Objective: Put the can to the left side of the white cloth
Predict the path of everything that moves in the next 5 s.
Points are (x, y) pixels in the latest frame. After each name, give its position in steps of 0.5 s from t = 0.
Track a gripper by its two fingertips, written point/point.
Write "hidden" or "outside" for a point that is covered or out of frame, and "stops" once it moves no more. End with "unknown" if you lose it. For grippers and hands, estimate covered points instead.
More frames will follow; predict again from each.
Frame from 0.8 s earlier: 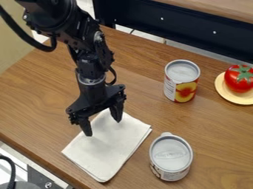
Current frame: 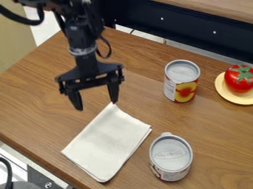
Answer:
peach can: (181, 81) (181, 81) (181, 81) (181, 81) (181, 81) (181, 81) (181, 81) (172, 82) (154, 79) (135, 74) (116, 70)
black robot gripper: (80, 110)/(114, 103) (108, 87)/(137, 94) (138, 69)/(159, 90) (159, 56)/(172, 79) (180, 55)/(188, 79) (196, 62)/(201, 85) (202, 69)/(206, 91) (189, 69)/(191, 90) (169, 67)/(170, 87) (150, 65)/(151, 85) (131, 63)/(131, 82)

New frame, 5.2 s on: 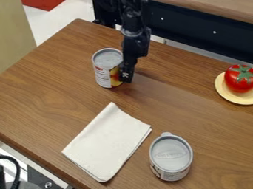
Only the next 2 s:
black robot gripper: (124, 62)/(123, 81) (129, 57)/(133, 76) (141, 61)/(156, 78) (142, 72)/(170, 79) (133, 77)/(163, 80)

